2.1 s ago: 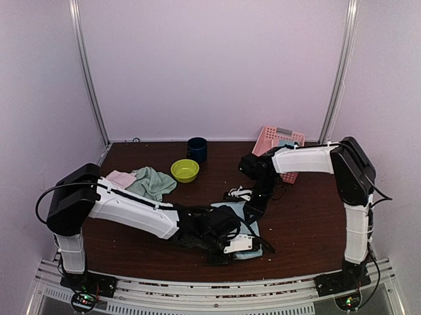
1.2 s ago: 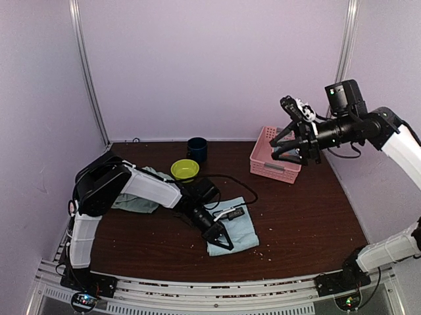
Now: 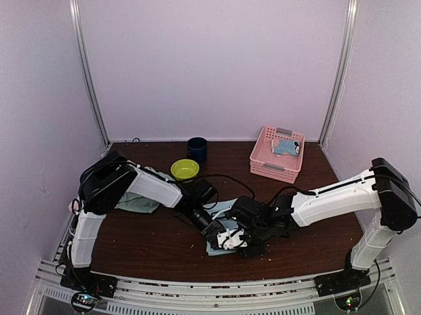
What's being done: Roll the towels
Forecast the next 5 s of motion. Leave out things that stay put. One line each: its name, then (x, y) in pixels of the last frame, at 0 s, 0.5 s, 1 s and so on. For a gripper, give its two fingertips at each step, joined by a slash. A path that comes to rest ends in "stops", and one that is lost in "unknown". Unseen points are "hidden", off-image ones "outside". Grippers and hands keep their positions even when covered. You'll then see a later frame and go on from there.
light blue towel: (231, 228) (229, 231) (228, 234) (228, 233) (229, 233) (231, 231) (233, 235) (229, 235) (226, 233) (226, 237) (226, 237)
robot's left gripper: (230, 248)/(231, 248) (209, 208)/(214, 215) (204, 200)/(209, 215) (225, 238)/(224, 252) (227, 245)/(226, 256) (228, 249)/(228, 254) (230, 254)/(230, 258) (229, 247)/(229, 251) (223, 244)/(224, 246) (224, 248)/(224, 249) (224, 248)/(225, 248)
robot's right gripper: (237, 253)/(236, 244) (236, 258)/(236, 256) (235, 249)/(235, 248) (235, 249)/(235, 249) (234, 249)/(235, 249) (239, 222)/(239, 219) (243, 221)/(245, 219) (233, 196)/(235, 193) (264, 151)/(265, 141) (257, 242)/(253, 231) (244, 258)/(240, 240)

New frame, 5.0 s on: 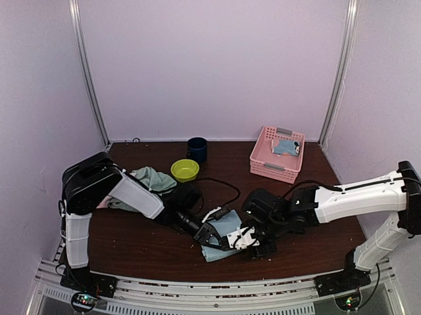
light blue towel: (226, 237) (226, 237) (223, 237) (218, 238) (219, 249) (220, 243) (220, 243) (223, 245) (228, 247) (233, 250) (240, 250)
robot's left gripper: (224, 248)/(225, 248) (224, 248)/(224, 249) (223, 249)/(224, 249) (210, 235)/(214, 239) (195, 179)/(204, 195) (218, 229)/(219, 249) (214, 248)/(214, 265) (218, 250)/(218, 259) (221, 253)/(221, 261) (226, 258)/(226, 265) (235, 258)/(235, 261)
robot's right gripper: (245, 257)/(240, 240) (238, 257)/(234, 241) (235, 258)/(231, 242) (225, 249)/(223, 243) (227, 259)/(226, 256) (224, 255)/(225, 254) (224, 255)/(225, 254) (228, 246)/(229, 242) (239, 236)/(240, 234) (230, 223)/(232, 220) (255, 151)/(255, 141)

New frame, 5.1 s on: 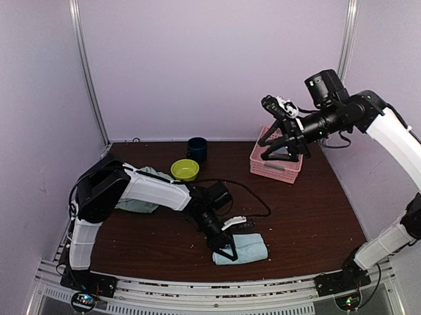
light blue towel: (241, 249) (240, 253) (240, 254) (239, 246) (239, 238) (240, 237) (240, 237) (241, 237) (244, 237) (250, 237) (253, 235)
robot's left gripper: (235, 257)/(235, 260) (235, 260)/(236, 261) (235, 260)/(236, 261) (226, 254)/(228, 257) (192, 205)/(200, 216) (222, 227)/(223, 244) (231, 232)/(230, 248) (234, 231)/(234, 248) (235, 234)/(235, 245) (241, 238)/(243, 247) (244, 236)/(246, 242)
robot's right gripper: (260, 159)/(258, 146) (256, 264)/(250, 248) (251, 271)/(244, 248) (244, 261)/(242, 252) (245, 247)/(243, 240) (246, 244)/(244, 241) (246, 244)/(245, 241) (246, 244)/(245, 241) (248, 238)/(243, 227) (271, 136)/(278, 115) (271, 208)/(266, 188)

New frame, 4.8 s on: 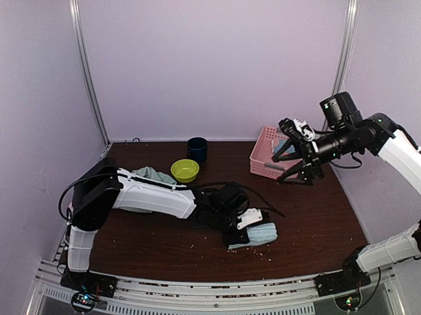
light blue towel: (253, 236) (252, 235) (252, 234) (251, 234) (250, 234) (245, 232) (240, 229) (236, 224) (241, 223) (241, 188) (258, 156)
robot's left gripper: (244, 237)/(246, 244) (244, 236)/(246, 242) (244, 236)/(246, 240) (244, 235)/(246, 239) (243, 235)/(245, 239) (240, 236)/(241, 238) (236, 234)/(237, 235) (227, 229)/(231, 233) (198, 203)/(204, 209) (192, 196)/(199, 203) (190, 194)/(197, 200)
robot's right gripper: (277, 180)/(273, 160) (271, 220)/(265, 195) (275, 209)/(269, 190) (267, 251)/(262, 238) (259, 246)/(257, 231) (254, 247)/(251, 231) (247, 241)/(244, 225) (240, 230)/(239, 223) (247, 224)/(246, 217) (249, 191)/(249, 186) (265, 156)/(266, 153)

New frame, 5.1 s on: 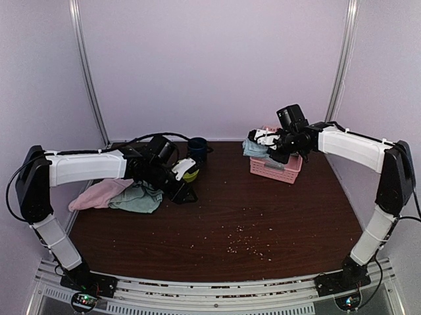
light blue towel: (262, 148) (273, 154) (275, 155) (276, 150) (276, 150) (277, 150) (278, 151) stops
robot's right gripper: (270, 152)/(271, 148) (278, 156)/(279, 153) (279, 155)/(280, 153) (281, 149)/(282, 147) (282, 150)/(284, 146) (281, 154)/(287, 146) (282, 156)/(291, 143) (279, 160)/(290, 144) (279, 157)/(290, 141) (276, 144)/(278, 142) (275, 162)/(276, 160)

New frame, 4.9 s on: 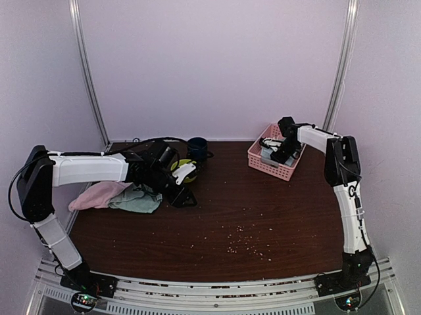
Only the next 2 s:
robot's left gripper: (190, 198)/(196, 204) (190, 199)/(196, 204) (187, 197)/(193, 203) (160, 151)/(174, 161) (121, 117)/(147, 124)
robot's right gripper: (274, 164)/(275, 162) (278, 156)/(279, 155) (272, 158)/(274, 157) (278, 123)/(293, 114) (306, 97)/(328, 98)

